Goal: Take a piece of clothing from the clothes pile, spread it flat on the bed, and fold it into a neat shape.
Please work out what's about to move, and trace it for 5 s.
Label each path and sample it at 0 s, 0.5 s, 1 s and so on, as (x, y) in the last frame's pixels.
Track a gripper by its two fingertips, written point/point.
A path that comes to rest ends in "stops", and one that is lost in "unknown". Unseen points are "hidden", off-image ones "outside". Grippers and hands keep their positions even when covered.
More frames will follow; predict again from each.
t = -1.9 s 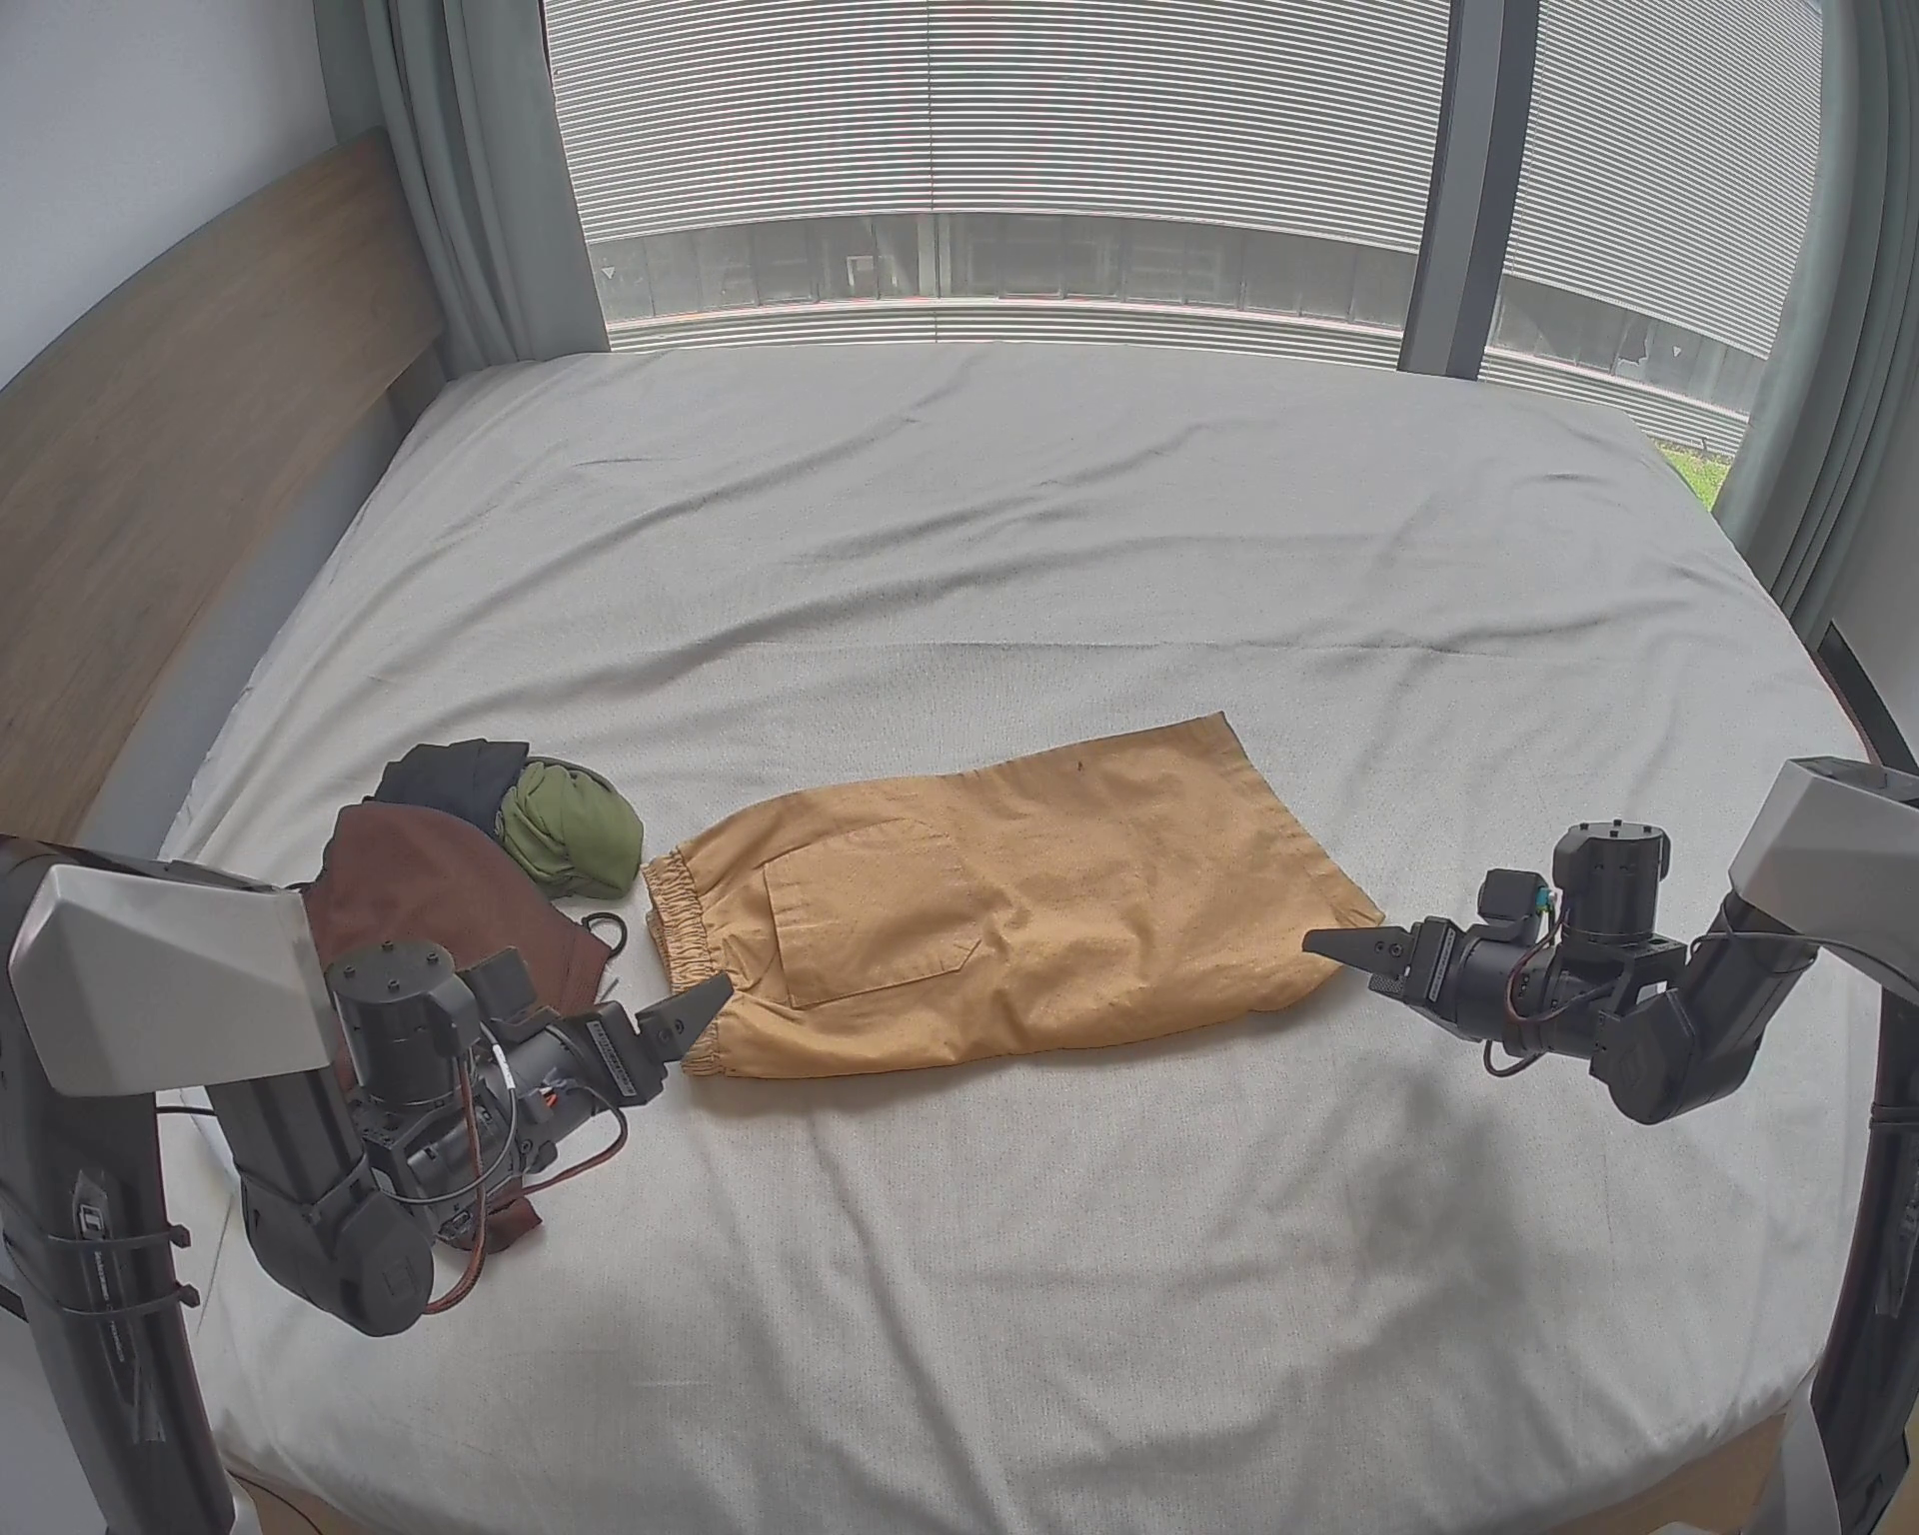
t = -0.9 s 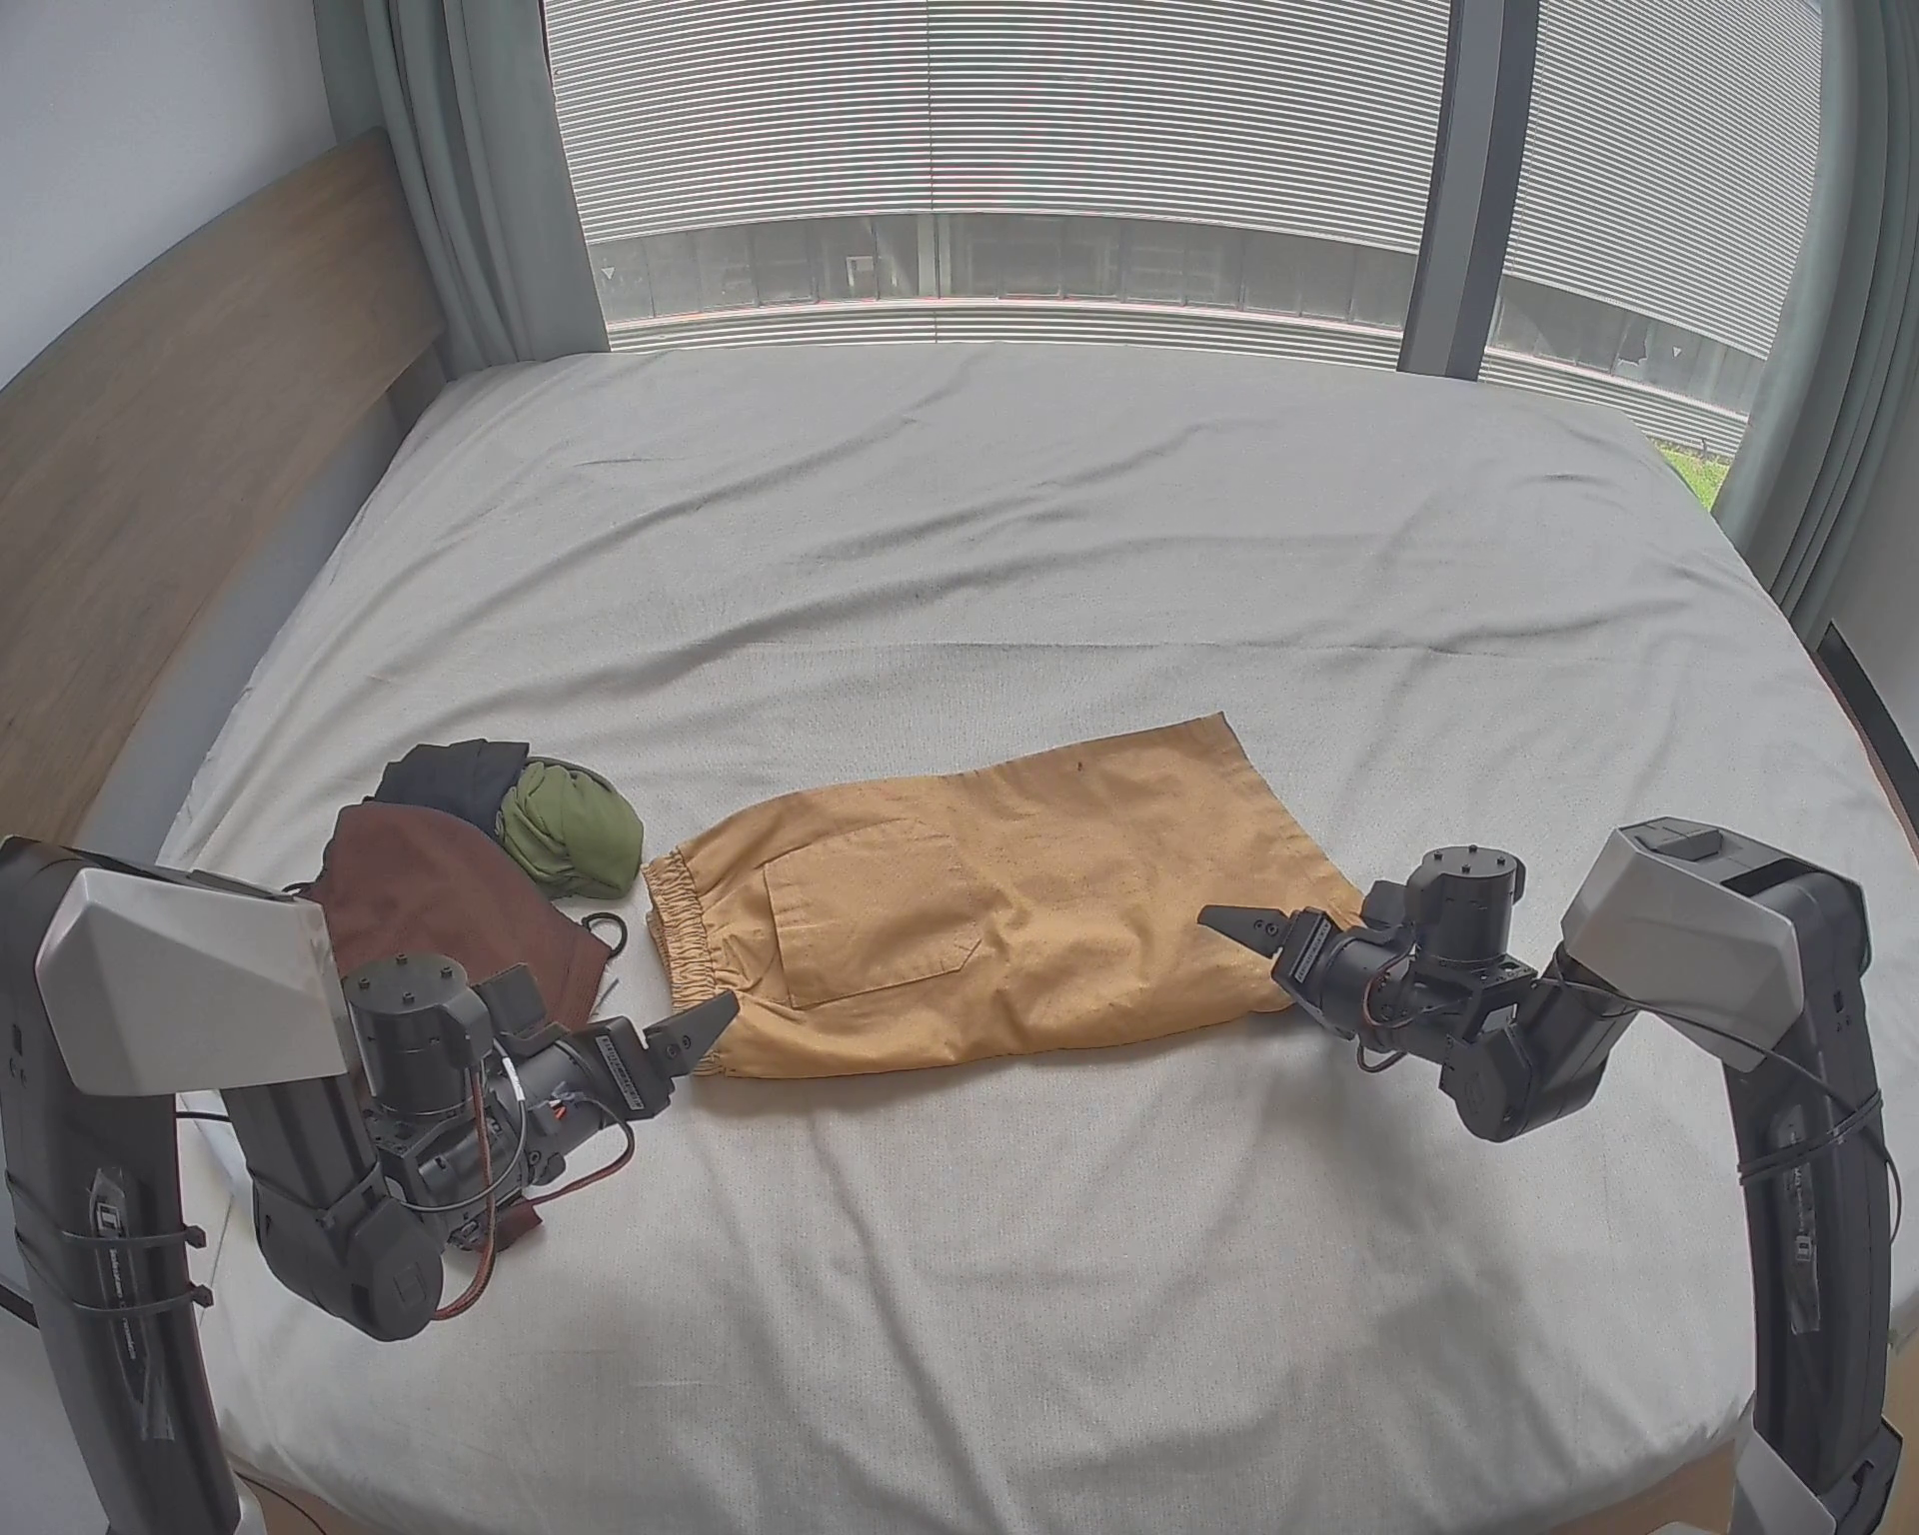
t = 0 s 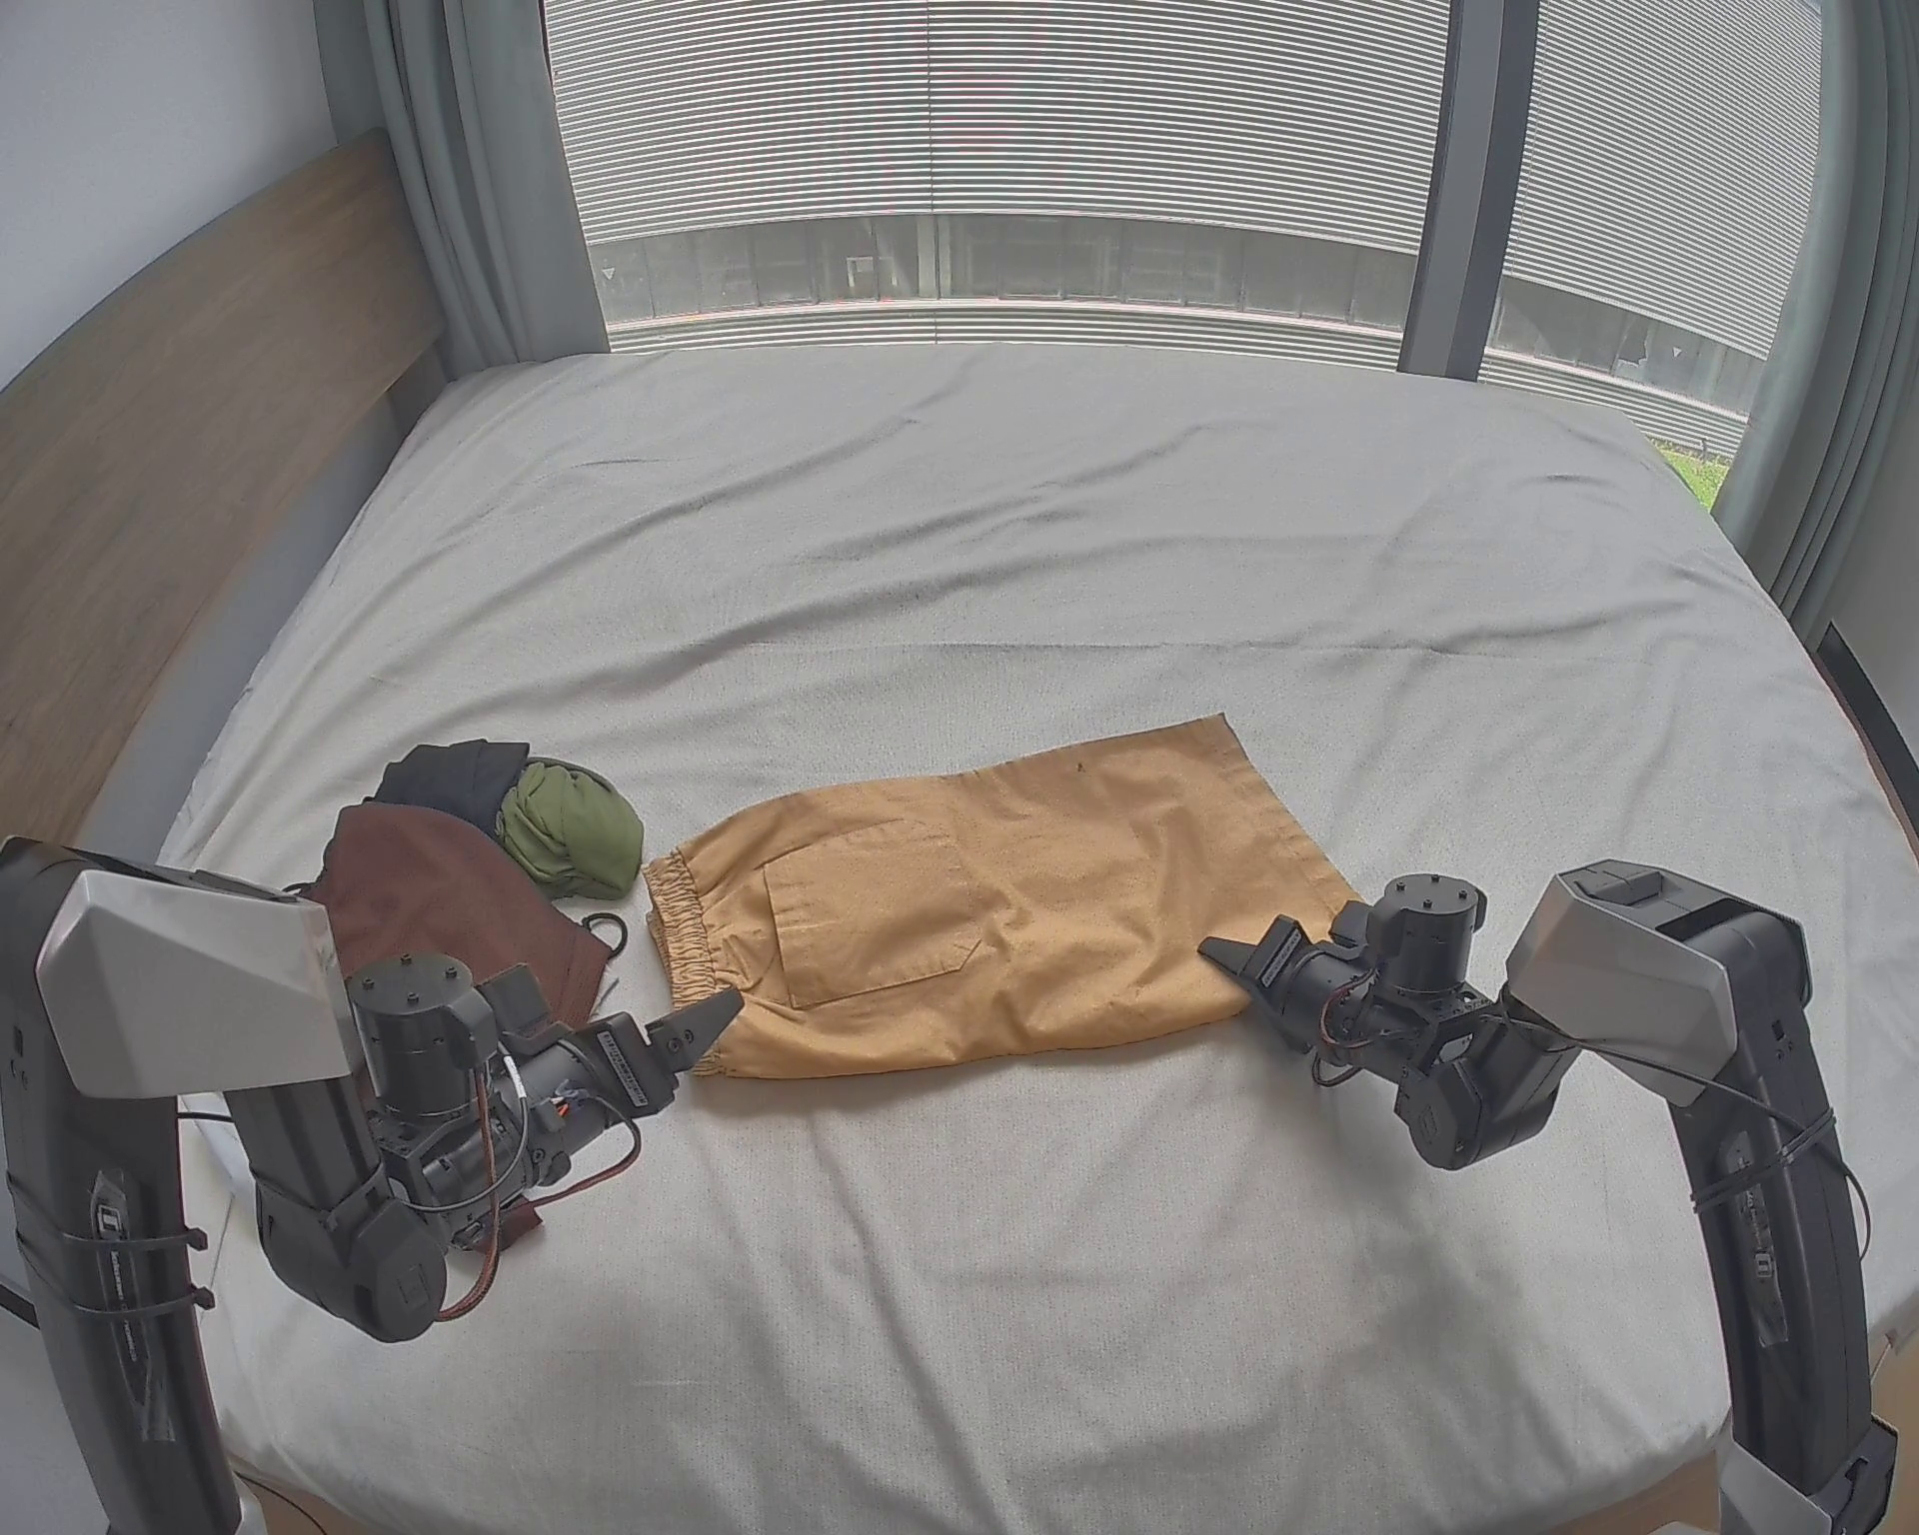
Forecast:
tan shorts: (1007, 908) (1007, 929) (1040, 974) (1057, 1009) (1071, 1039) stops
robot's left gripper: (634, 1026)/(734, 994) (633, 1026)/(733, 993) (634, 1027)/(733, 994) (634, 1028)/(733, 995) (644, 1034)/(744, 1002) (669, 1062)/(768, 1026) (679, 1079)/(772, 1035) (697, 1093)/(785, 1044) (706, 1112)/(794, 1065) (741, 1112)/(820, 1053) (766, 1051)/(837, 989)
robot's right gripper: (1206, 942)/(1209, 947) (1204, 987)/(1208, 991) (1248, 1046)/(1253, 1049) (1274, 1117)/(1279, 1119) (1285, 1143)/(1291, 1145) (1218, 1211)/(1313, 1234) (1177, 1183)/(1258, 1198) (1199, 1129)/(1274, 1149) (1201, 1116)/(1275, 1136) stops

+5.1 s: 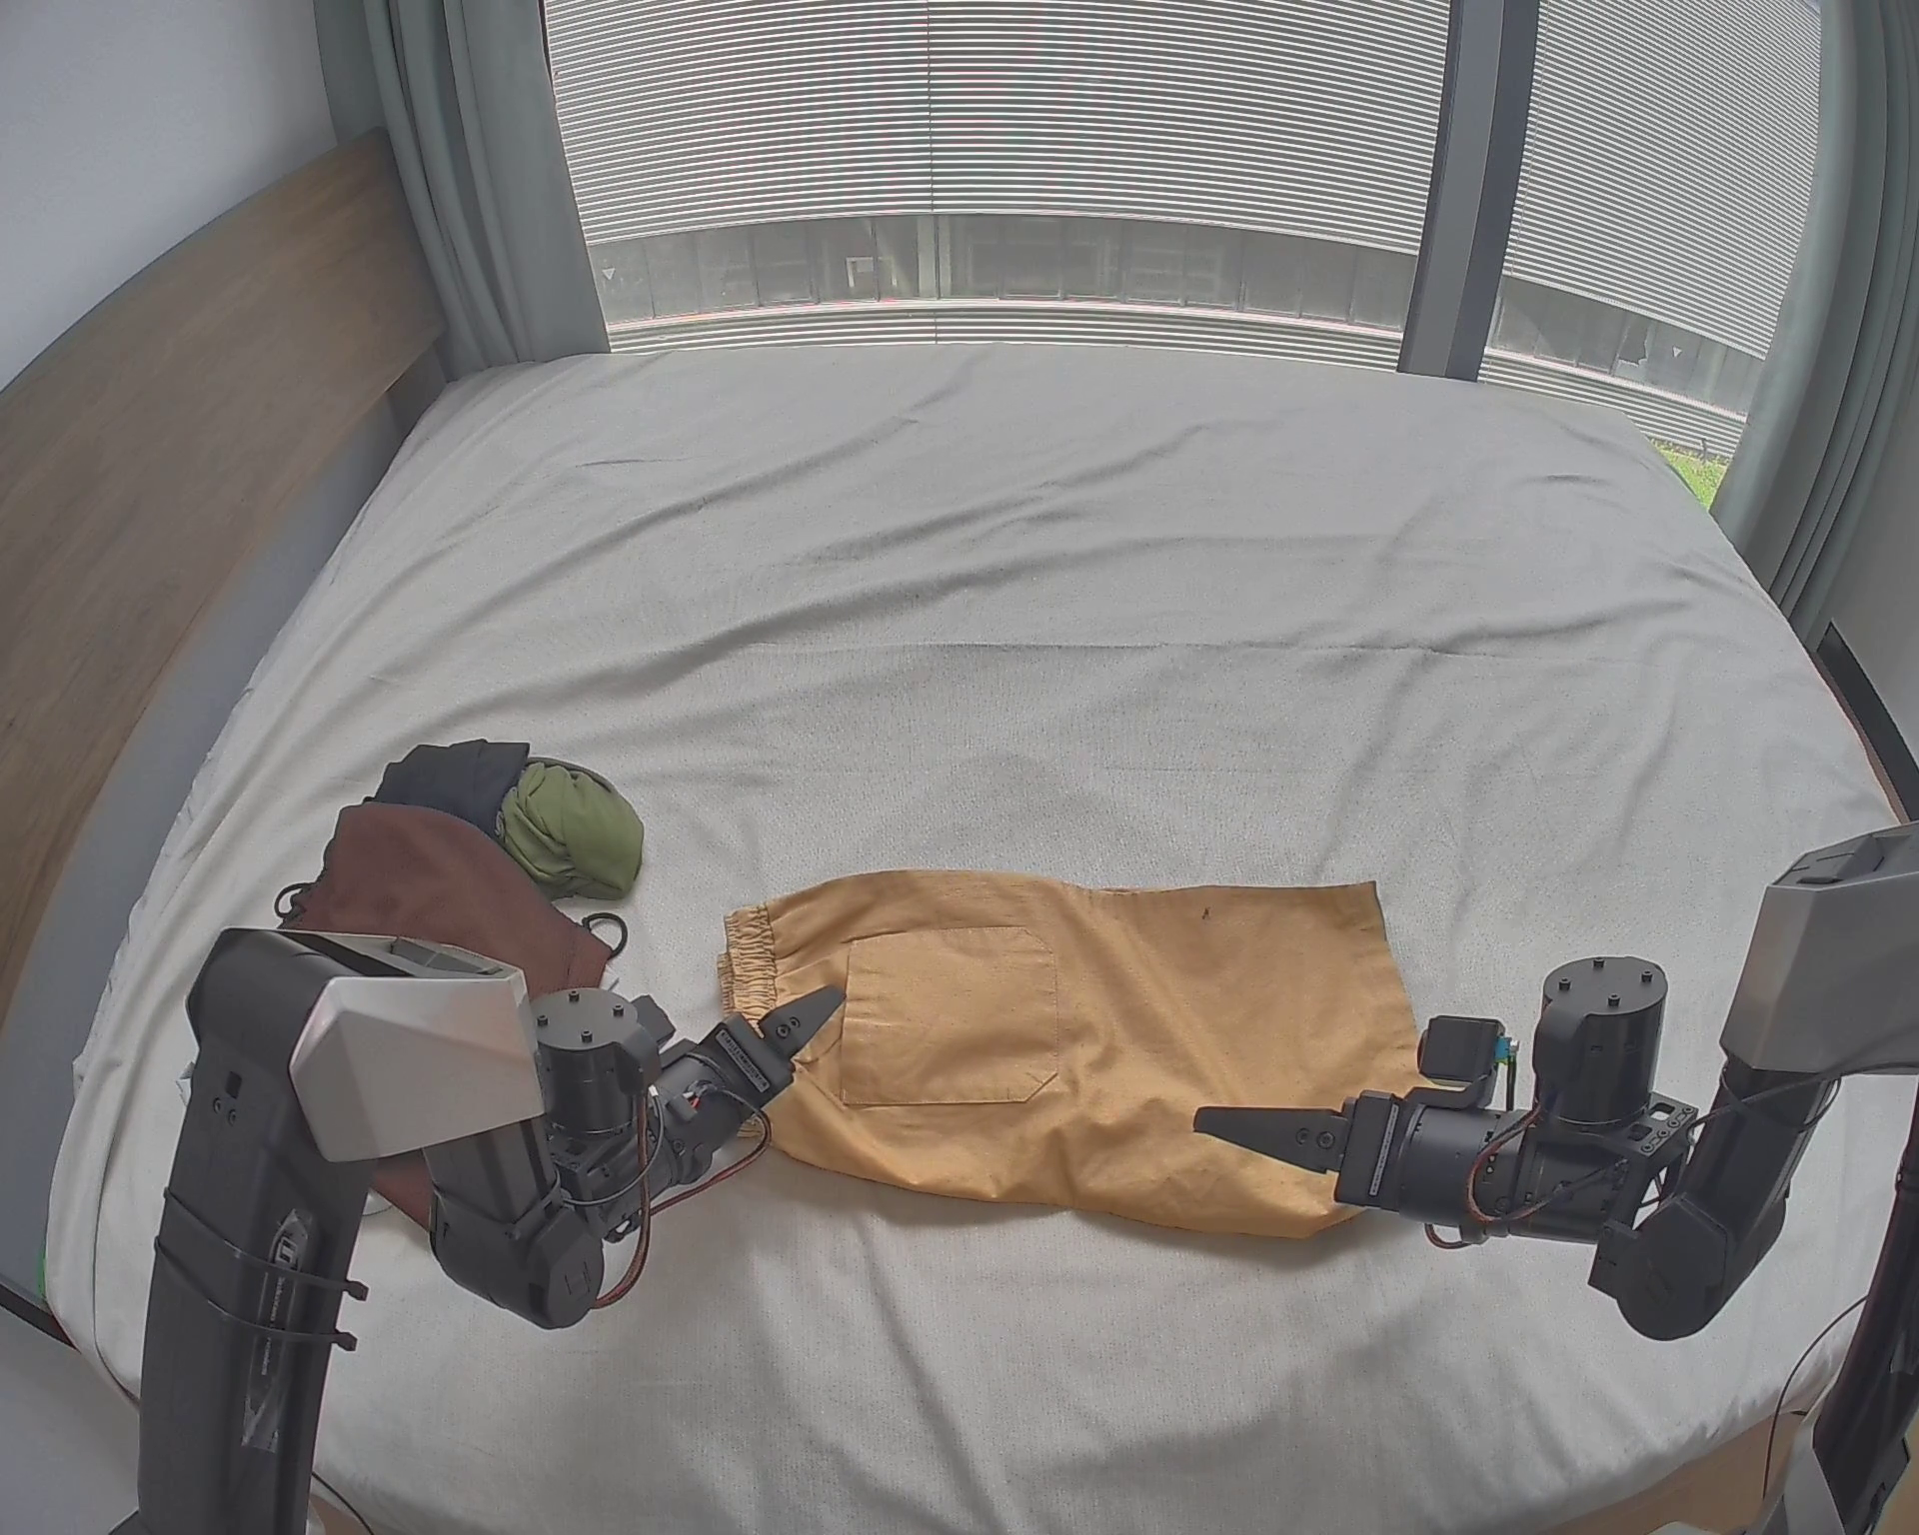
tan shorts: (1076, 1046) (1070, 1052) (1048, 1062) (1025, 1072) (1015, 1079) (1051, 1078) (1085, 1076) (1113, 1074) (1141, 1072) (1162, 1072) (1169, 1081)
robot's left gripper: (767, 1053)/(837, 991) (771, 1053)/(783, 1043) (687, 1058)/(698, 1048) (643, 1048)/(655, 1038) (734, 1015)/(747, 1007) (824, 979)/(839, 971) (926, 984)/(942, 977) (995, 981)/(1012, 975) (1128, 974)/(1145, 970) (1188, 997)/(1207, 992) (1210, 1020)/(1229, 1016)
robot's right gripper: (1203, 1111)/(1276, 1131) (1200, 1119)/(1273, 1138) (1194, 1126)/(1267, 1143) (1188, 1134)/(1262, 1150) (1191, 1130)/(1264, 1146) (1205, 1096)/(1277, 1110) (1233, 1061)/(1302, 1080) (1265, 1008)/(1330, 1032) (1301, 958)/(1362, 989) (1319, 930)/(1378, 964) (1327, 908)/(1385, 944)

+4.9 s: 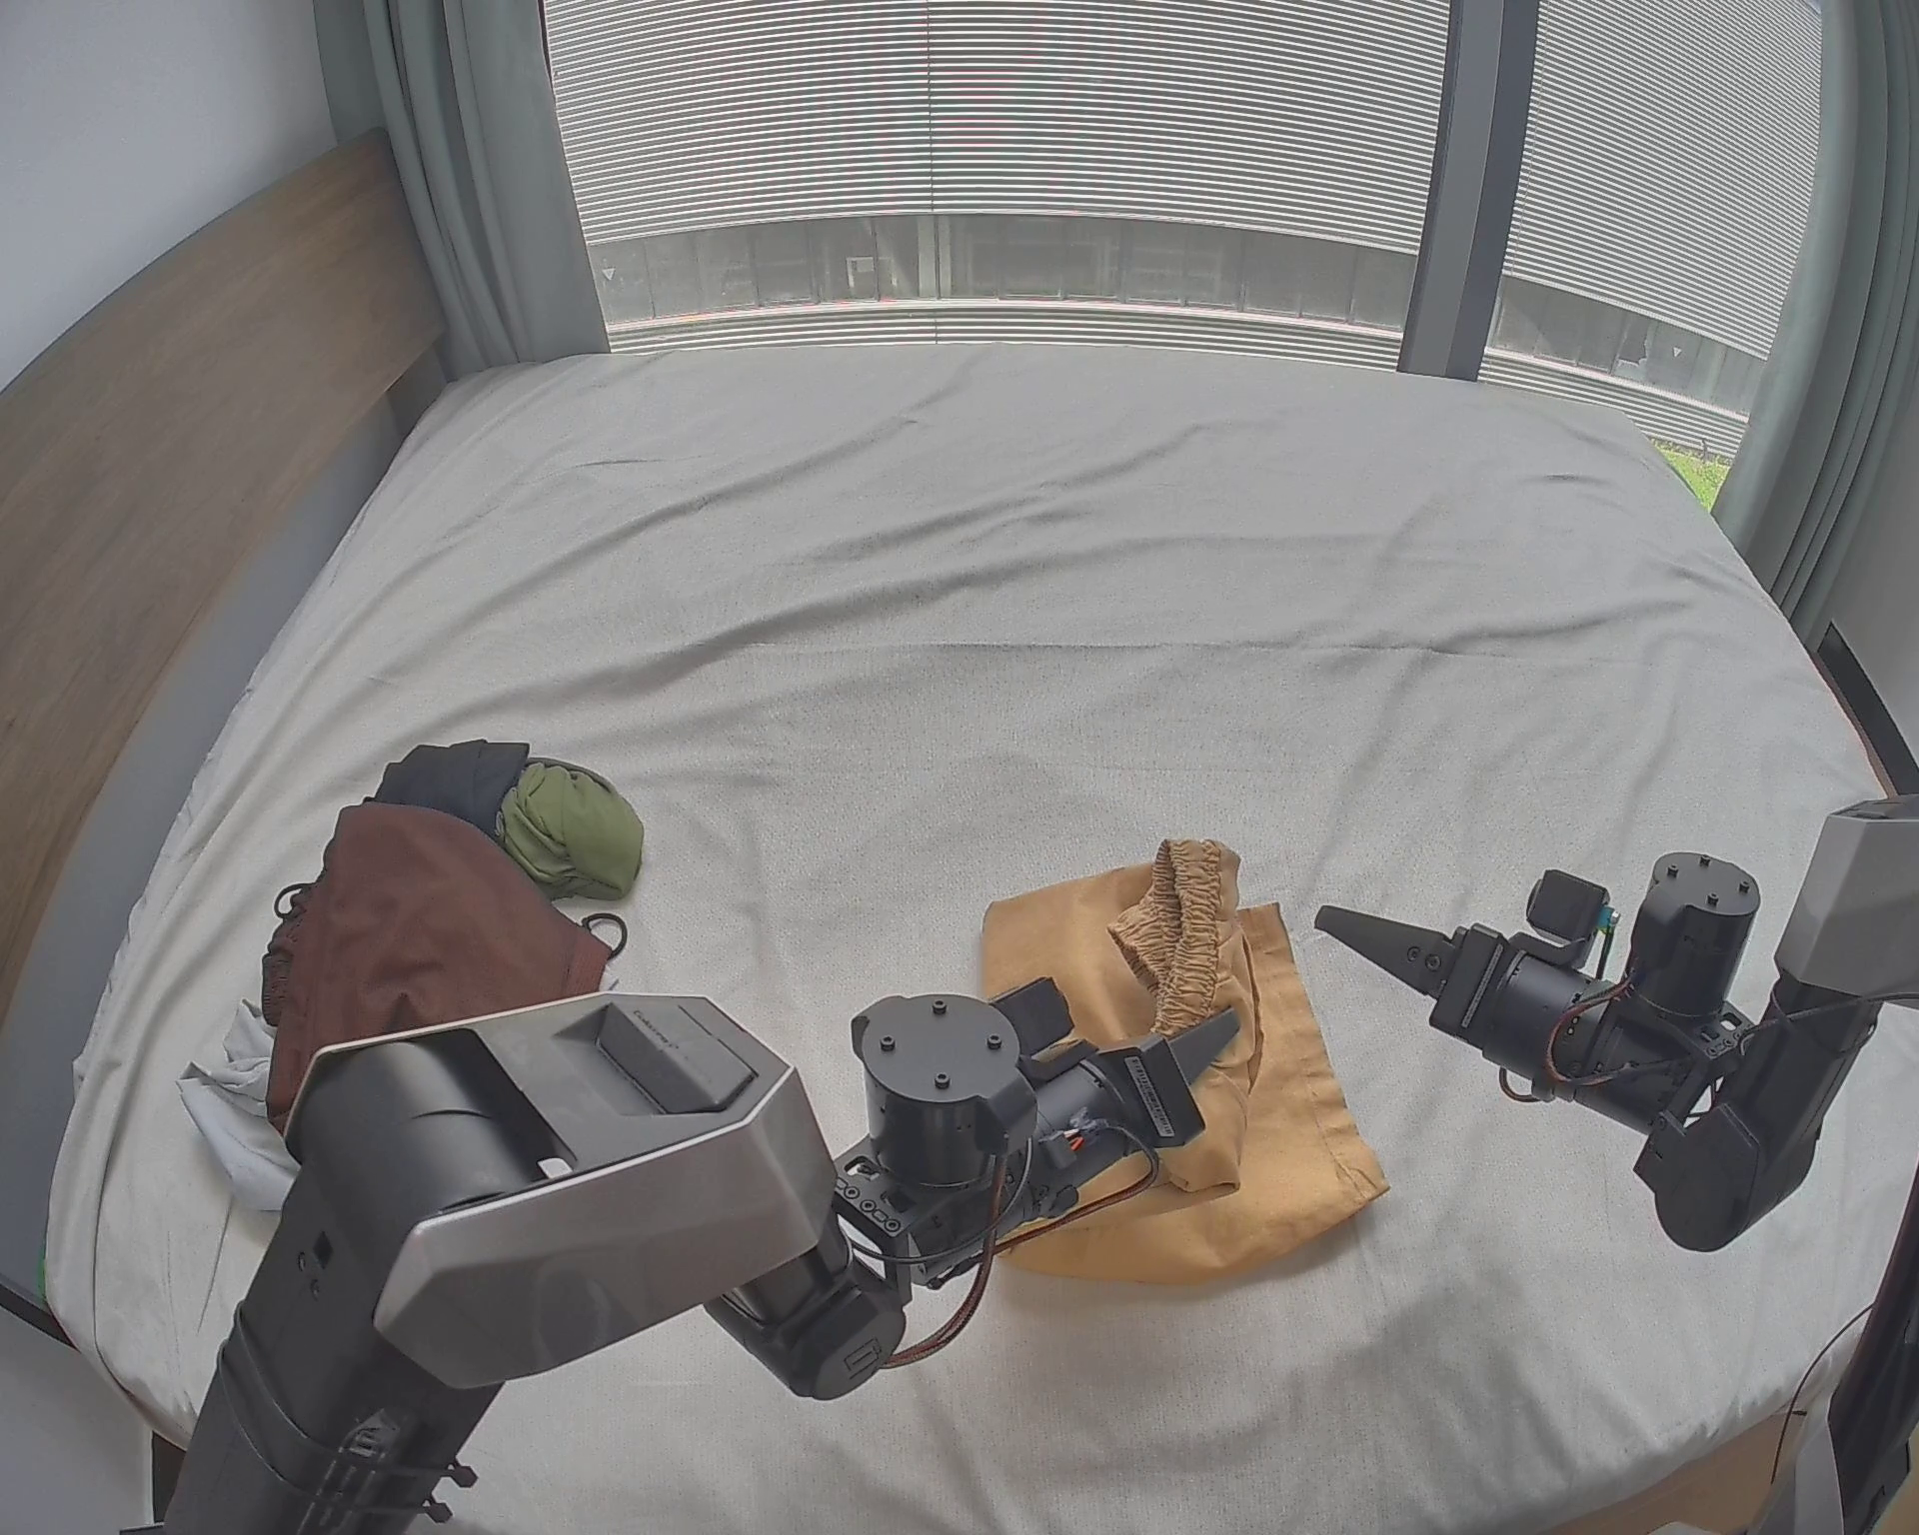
robot's left gripper: (1211, 1017)/(1228, 1013) (1173, 1025)/(1249, 1009) (1077, 1005)/(1188, 979) (885, 1001)/(988, 970) (683, 1006)/(786, 1013) (645, 1112)/(753, 1164) (646, 1160)/(752, 1218) stops
robot's right gripper: (1326, 910)/(1384, 945) (1329, 903)/(1386, 939) (1322, 914)/(1380, 948) (1297, 947)/(1358, 977) (1277, 1003)/(1343, 1030) (1282, 1085)/(1358, 1089) (1307, 1155)/(1391, 1151) (1286, 1178)/(1370, 1179) (1237, 1140)/(1313, 1167) (1223, 1103)/(1299, 1132) (1245, 1127)/(1263, 1135)

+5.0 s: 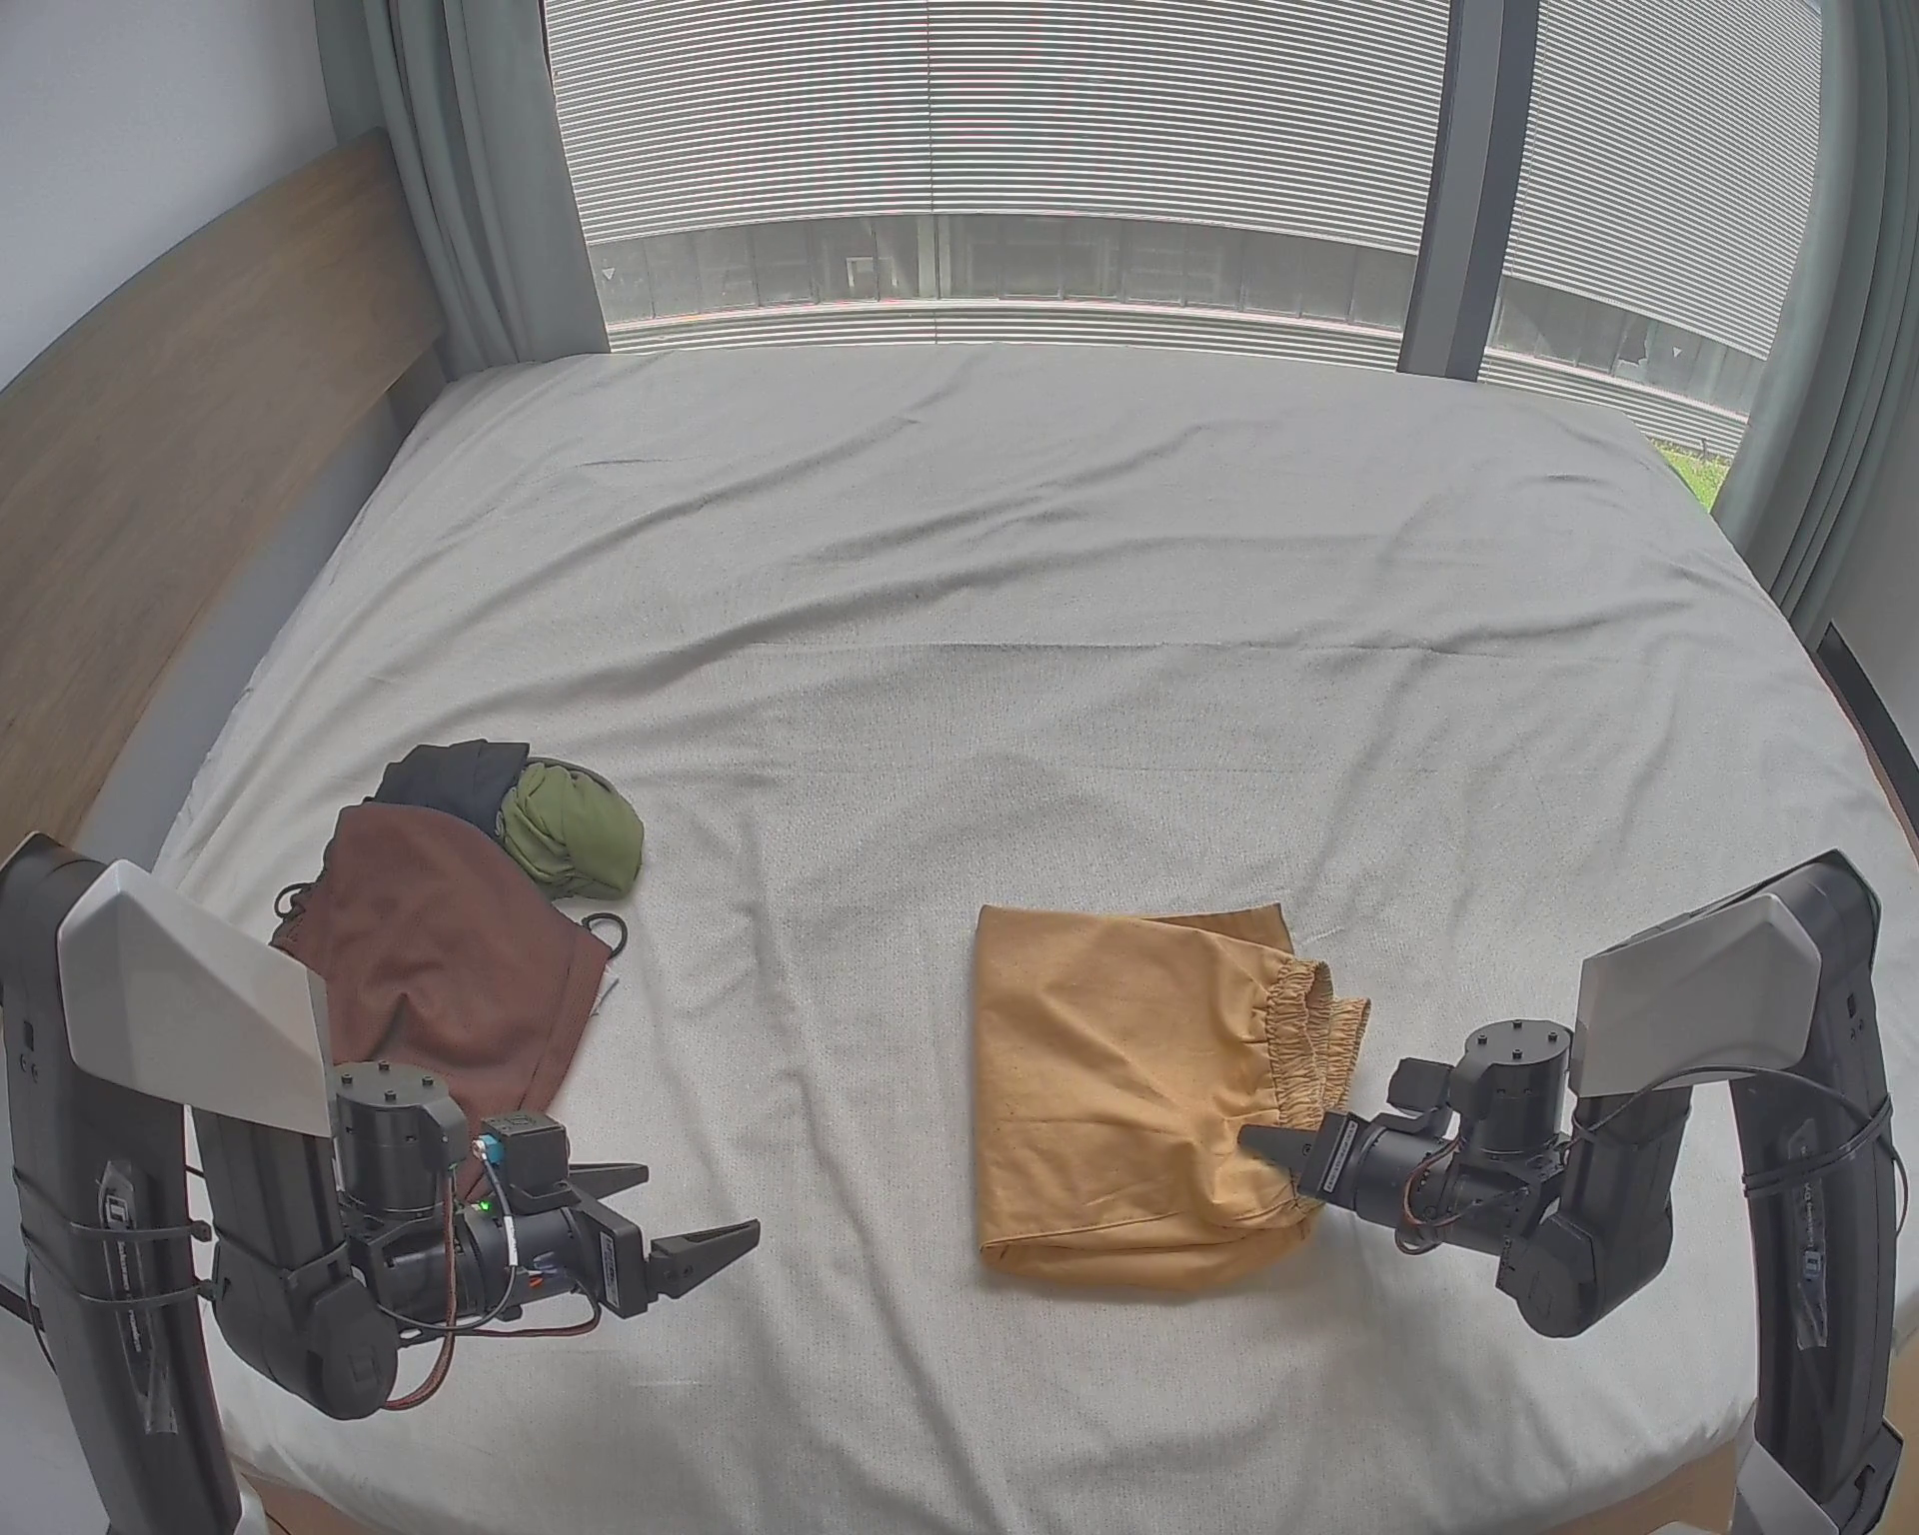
tan shorts: (1157, 1097) (1140, 1076) (1116, 1025) (1094, 963) (1072, 901) (1050, 839) (1032, 853) (1015, 867) (998, 881) (1010, 898) (1022, 914)
robot's right gripper: (1245, 1127)/(1263, 1135) (1221, 1071)/(1238, 1078) (1176, 980)/(1193, 986) (1153, 879)/(1167, 885) (1121, 787)/(1134, 796) (1093, 740)/(1107, 750) (1072, 724)/(1087, 736) (1000, 679)/(1016, 691) (1066, 803)/(1081, 812) (1097, 871)/(1112, 878) (1087, 892)/(1131, 910)

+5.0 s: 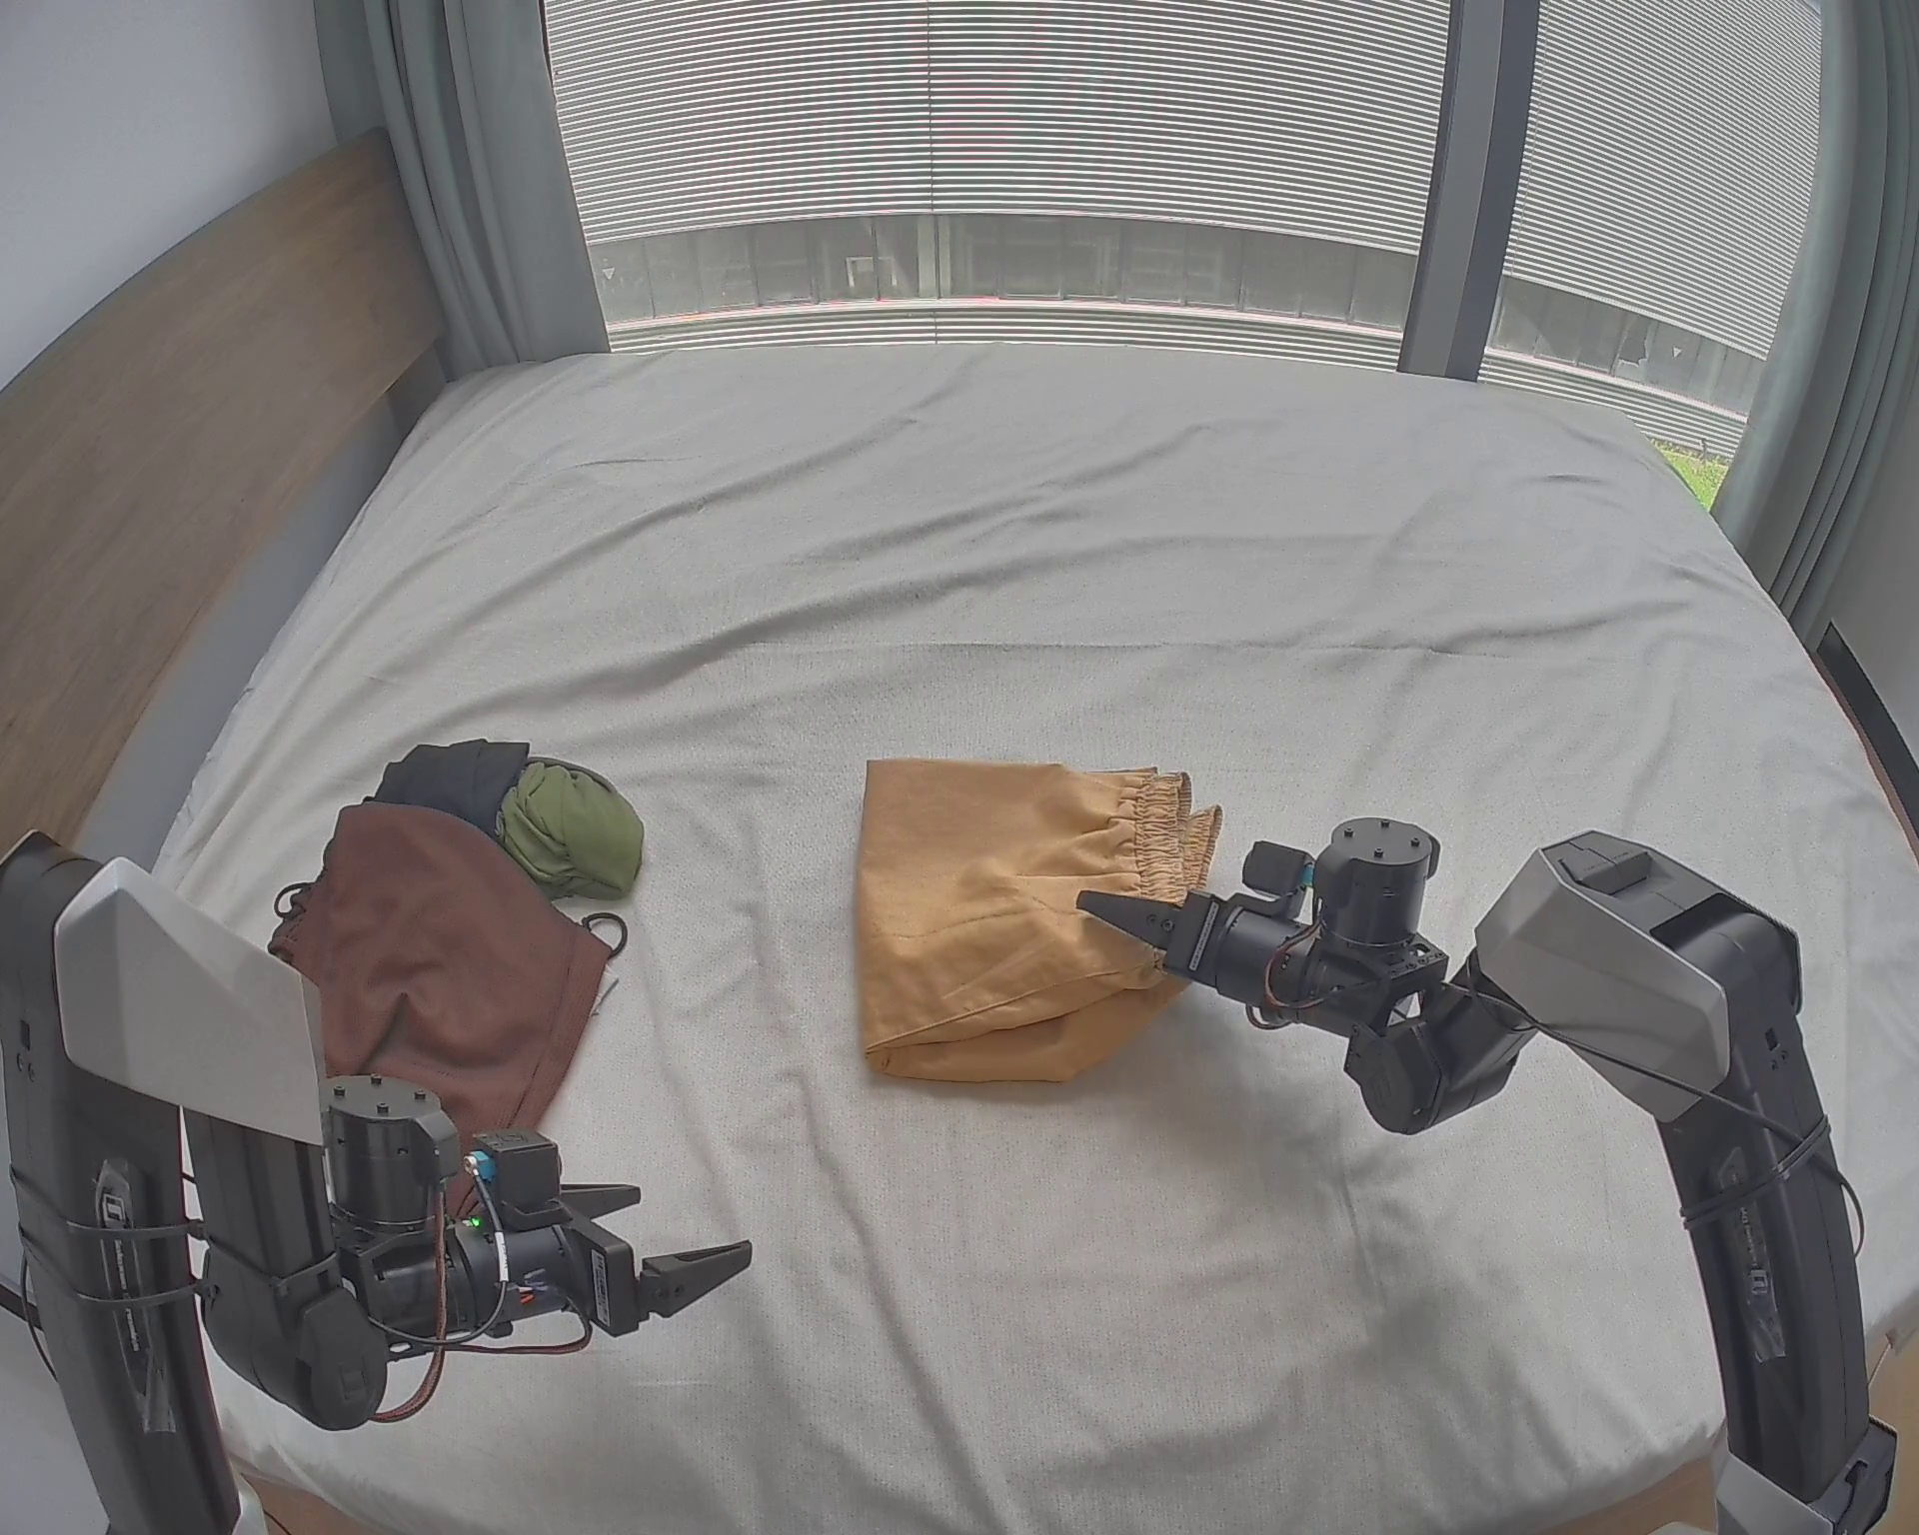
robot's left gripper: (638, 1192)/(744, 1249) (636, 1188)/(742, 1245) (635, 1180)/(741, 1238) (634, 1178)/(740, 1235) (634, 1176)/(739, 1233) (634, 1155)/(739, 1215) (622, 1051)/(728, 1132) (511, 977)/(621, 1102) (342, 1040)/(442, 1185) (249, 1296)/(354, 1464) (177, 1309)/(299, 1479)
robot's right gripper: (1087, 892)/(1131, 910) (1188, 834)/(1252, 858) (1114, 780)/(1183, 800) (1079, 876)/(1153, 892) (1086, 888)/(1160, 904) (1180, 751)/(1251, 765) (1381, 773)/(1443, 754) (1562, 839)/(1608, 777) (1765, 1038)/(1784, 927) (1892, 1204)/(1909, 1056) (1889, 1322)/outside

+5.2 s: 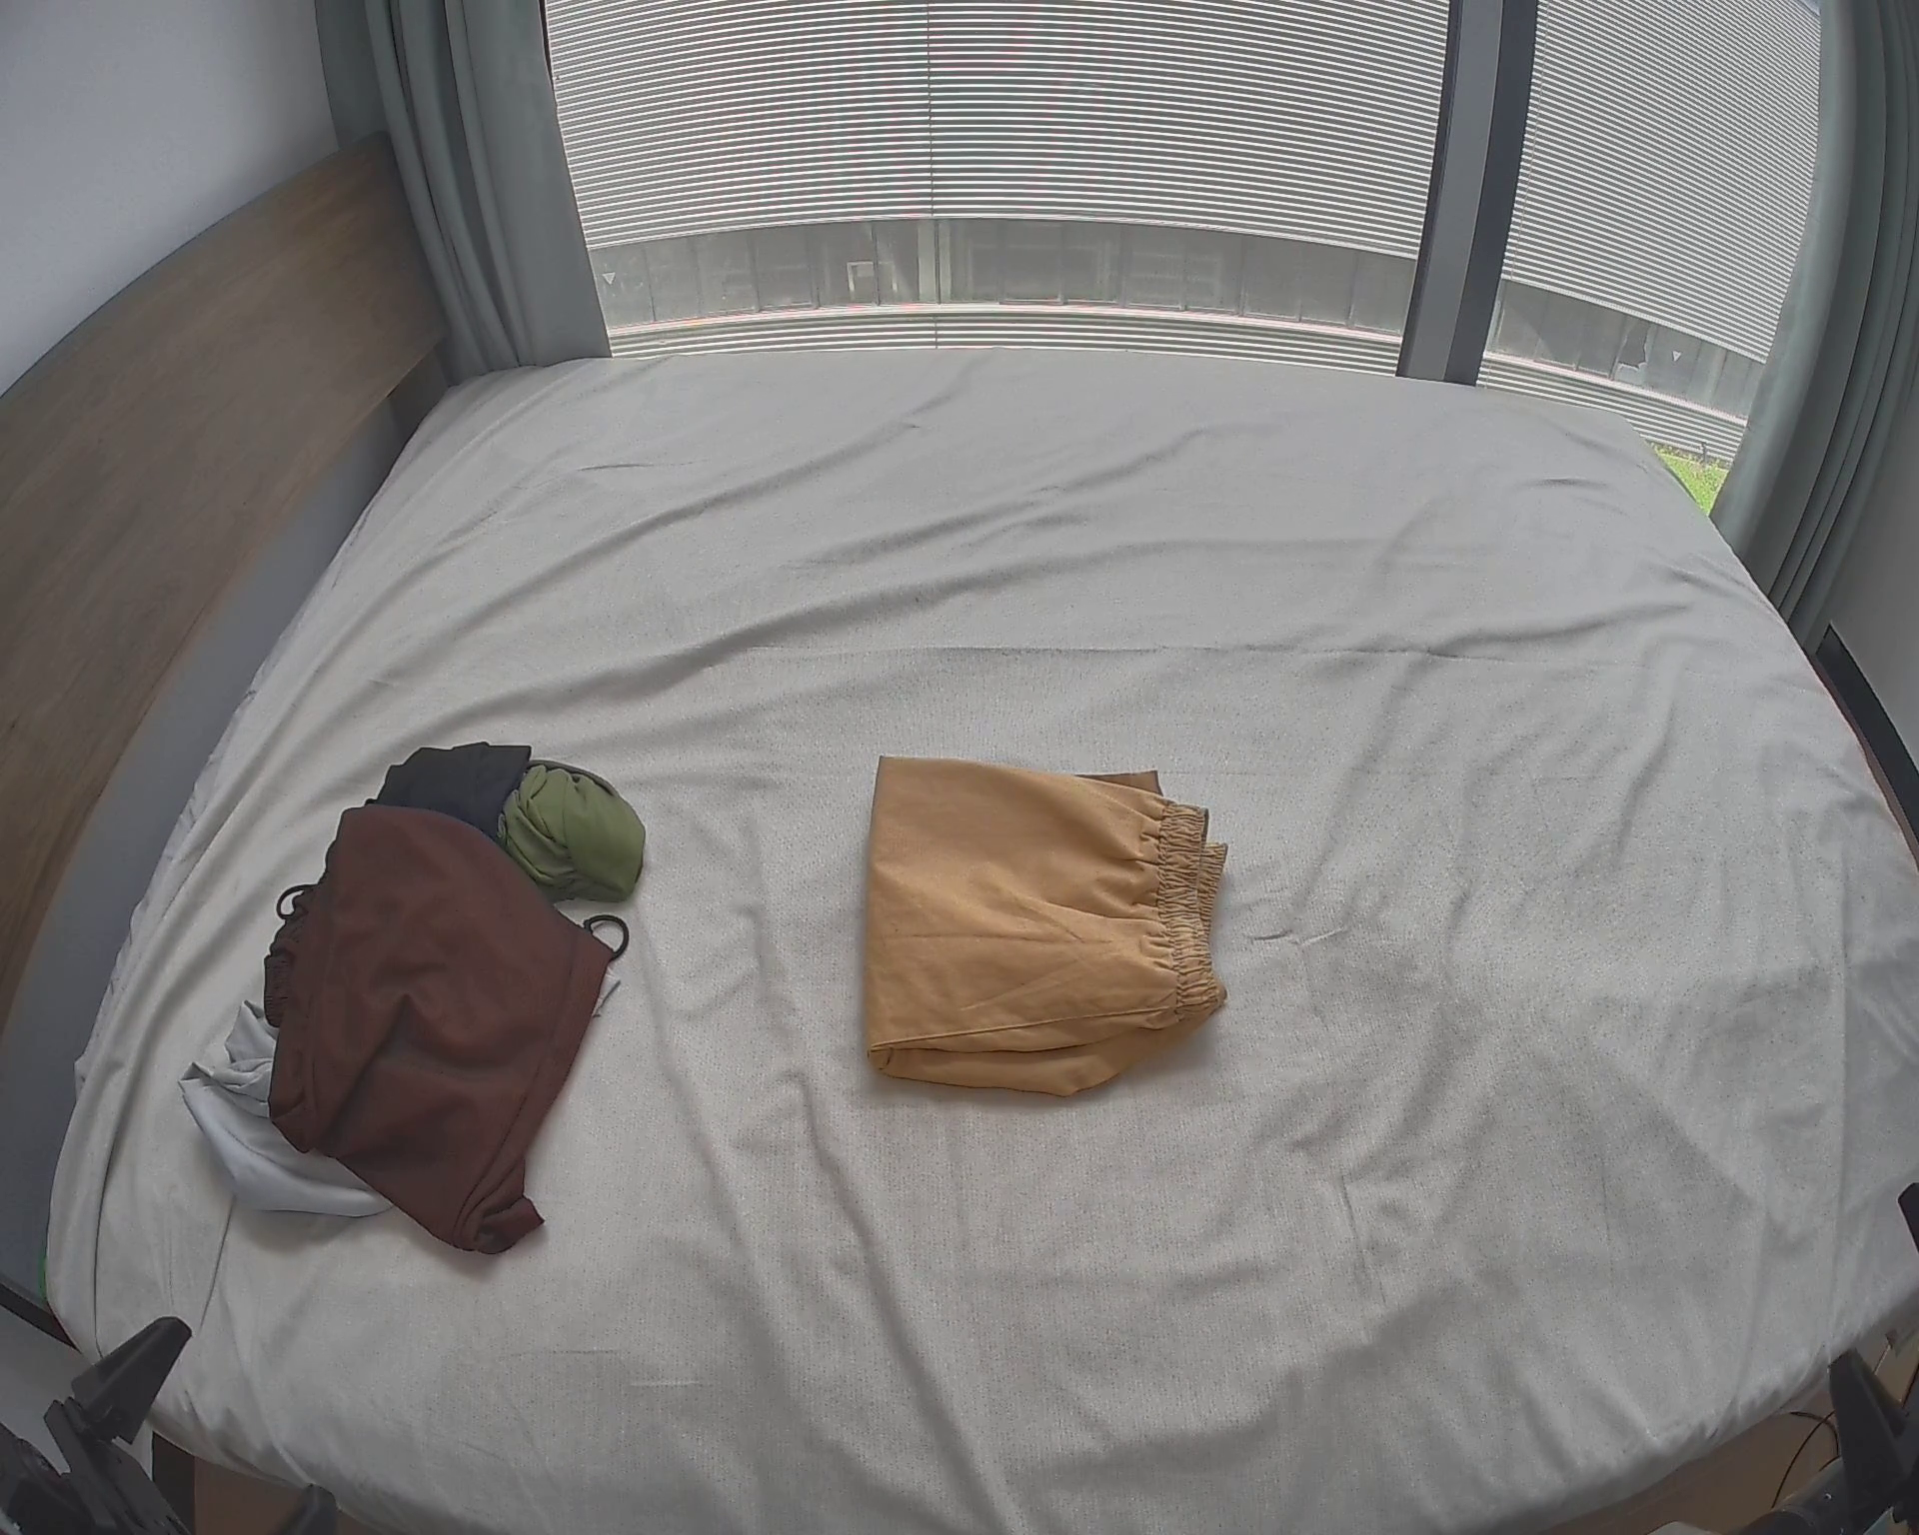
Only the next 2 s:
robot's left gripper: (180, 1323)/(315, 1488) (98, 1273)/(235, 1383) (77, 1264)/(216, 1361) (85, 1284)/(222, 1363) (84, 1284)/(222, 1363)
robot's right gripper: (1852, 1343)/(1911, 1185) (1831, 1259)/outside (1812, 1278)/(1912, 1209) stops

